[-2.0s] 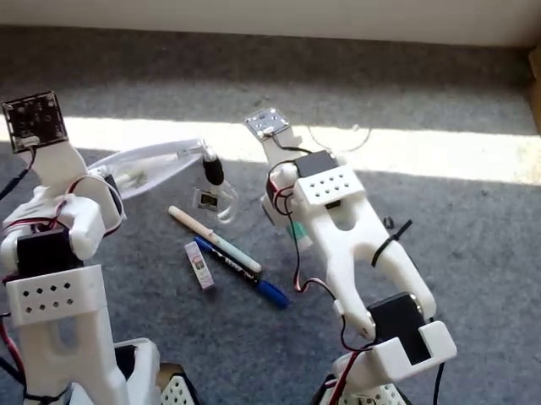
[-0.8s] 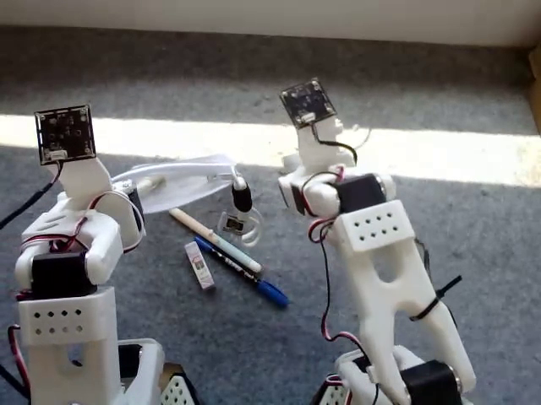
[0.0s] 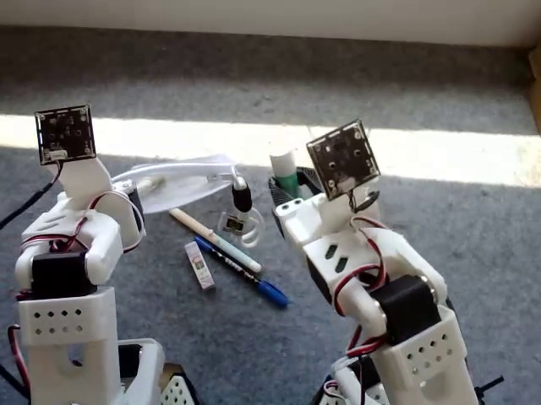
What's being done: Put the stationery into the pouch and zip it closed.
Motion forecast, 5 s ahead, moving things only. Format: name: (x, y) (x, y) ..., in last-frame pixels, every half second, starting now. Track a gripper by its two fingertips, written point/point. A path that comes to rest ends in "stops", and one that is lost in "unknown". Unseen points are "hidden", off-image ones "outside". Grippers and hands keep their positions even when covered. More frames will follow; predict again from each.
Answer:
translucent zipper pouch: (174, 183) (174, 183) (174, 183) (175, 184) (176, 185) (177, 190) (178, 193) (179, 193) (179, 192) (180, 192) (174, 190)
green and white glue stick: (286, 173) (250, 175) (206, 175) (187, 176) (168, 177) (175, 186) (183, 195) (191, 203) (188, 203) (187, 202) (176, 197)
right gripper: (271, 179)/(297, 168) (233, 174)/(260, 162) (188, 170)/(217, 154) (170, 173)/(195, 157) (151, 177)/(173, 159) (158, 186)/(180, 168) (167, 197)/(187, 177) (176, 208)/(193, 186) (178, 209)/(195, 186) (183, 217)/(204, 189) (195, 220)/(231, 183)

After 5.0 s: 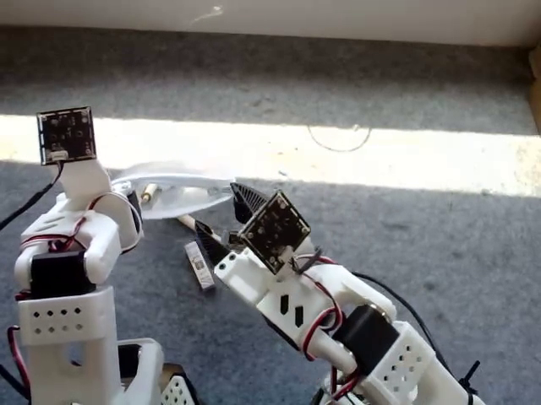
translucent zipper pouch: (174, 190) (132, 182) (116, 183) (107, 183) (105, 183) (104, 183) (104, 183) (103, 181) (101, 180) stops
green and white glue stick: (176, 197) (126, 182) (111, 184) (101, 185) (99, 185) (99, 185) (99, 185) (98, 183) stops
left gripper: (131, 204)/(136, 194) (92, 204)/(96, 194) (79, 207)/(83, 197) (71, 208)/(74, 198) stops
right gripper: (195, 220)/(231, 183) (203, 229)/(227, 199) (197, 236)/(221, 210) (203, 247)/(225, 223) (209, 251)/(229, 228) (212, 253)/(232, 230) (216, 255)/(235, 233) (217, 254)/(234, 234) (217, 253)/(232, 236) (217, 251)/(228, 238) (223, 246)/(233, 235)

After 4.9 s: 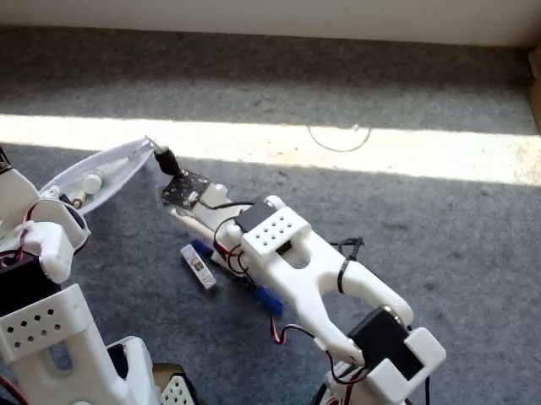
translucent zipper pouch: (99, 177) (101, 179) (104, 182) (103, 182) (103, 182) (103, 182) (103, 182) (103, 182) (103, 182) (103, 182) (135, 180)
green and white glue stick: (95, 181) (96, 183) (97, 184) (97, 184) (96, 184) (96, 184) (96, 184) (96, 184) (96, 184) (96, 184) (126, 179)
pastel pink and blue pen: (216, 239) (238, 222) (259, 206) (268, 198) (278, 199) (284, 208) (282, 207) (280, 206) (280, 206) (280, 206) (287, 196)
left gripper: (68, 208)/(72, 197) (69, 208)/(72, 198) (69, 208)/(73, 198) (69, 208)/(72, 198) (68, 208)/(72, 197) (68, 208)/(72, 197) (68, 208)/(72, 197) (68, 208)/(72, 197) (68, 208)/(72, 197) (68, 208)/(72, 197) (97, 202)/(101, 192)
right gripper: (220, 250)/(229, 239) (238, 232)/(248, 222) (257, 214)/(268, 205) (265, 205)/(277, 197) (271, 198)/(284, 192) (270, 194)/(288, 187) (263, 184)/(284, 176) (259, 178)/(280, 169) (260, 176)/(277, 170) (261, 176)/(274, 171) (270, 167)/(283, 162)

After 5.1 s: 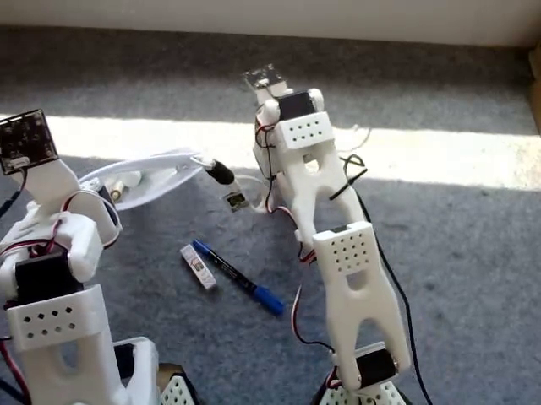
translucent zipper pouch: (143, 179) (155, 179) stops
green and white glue stick: (134, 177) (147, 176) stops
pastel pink and blue pen: (288, 194) (291, 194) (295, 190) (299, 186) (304, 186) (298, 182) (275, 183) (252, 188) (234, 199) (223, 187) (217, 169)
left gripper: (104, 201)/(108, 191) (115, 199)/(119, 189) stops
right gripper: (272, 165)/(285, 160) (275, 164)/(287, 159) (279, 159)/(292, 155) (282, 155)/(296, 151) (286, 155)/(300, 150) (279, 157)/(293, 151) (255, 169)/(273, 159) (234, 176)/(252, 166) (216, 193)/(231, 179) (204, 178)/(221, 164) (198, 157)/(221, 144)

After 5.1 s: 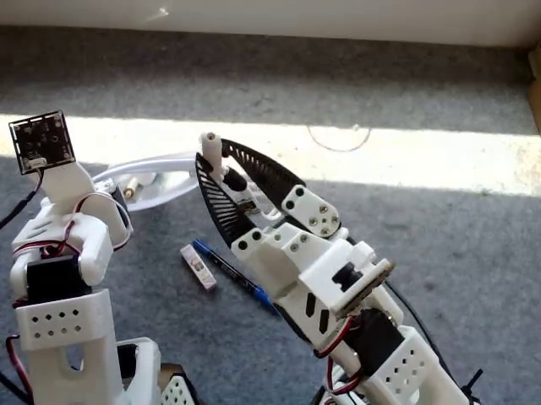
pastel pink and blue pen: (216, 165) (168, 166) (151, 160) (148, 162) (157, 181) (162, 192) (161, 190) (158, 191) (162, 187) (167, 182) (168, 181)
right gripper: (197, 153)/(221, 139) (149, 154)/(170, 139) (128, 150)/(144, 137) (127, 154)/(141, 140) (139, 179)/(151, 165) (146, 195)/(156, 183) (145, 194)/(154, 181) (144, 196)/(152, 181) (145, 194)/(154, 174) (145, 193)/(156, 170) (159, 201)/(169, 177)

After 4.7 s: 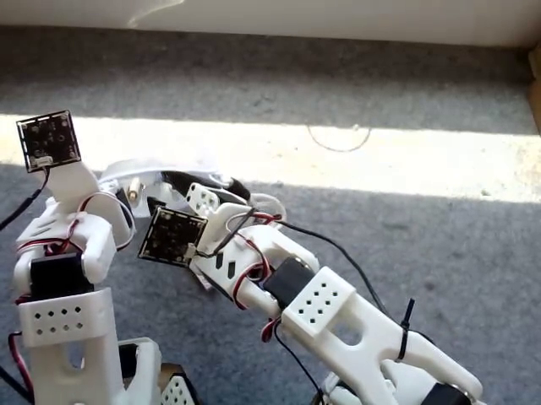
translucent zipper pouch: (161, 187) (158, 185) (155, 184) (140, 181) (126, 179) (123, 178) stops
green and white glue stick: (150, 179) (148, 178) (146, 177) (131, 177) (116, 176) (113, 176) stops
pastel pink and blue pen: (167, 182) (168, 180) (167, 180) (151, 177) (135, 175) (132, 175) stops
left gripper: (120, 202)/(124, 192) (118, 202)/(122, 192) (114, 202)/(118, 192) (101, 202)/(105, 192) (87, 203)/(91, 193) stops
right gripper: (148, 197)/(161, 173) (166, 203)/(175, 179) (188, 224)/(195, 199) (188, 243)/(197, 219) (188, 263)/(198, 239) (190, 271)/(203, 248) (191, 272)/(205, 250) (190, 272)/(205, 252) (191, 273)/(204, 253) (193, 274)/(204, 256) (196, 273)/(204, 260)

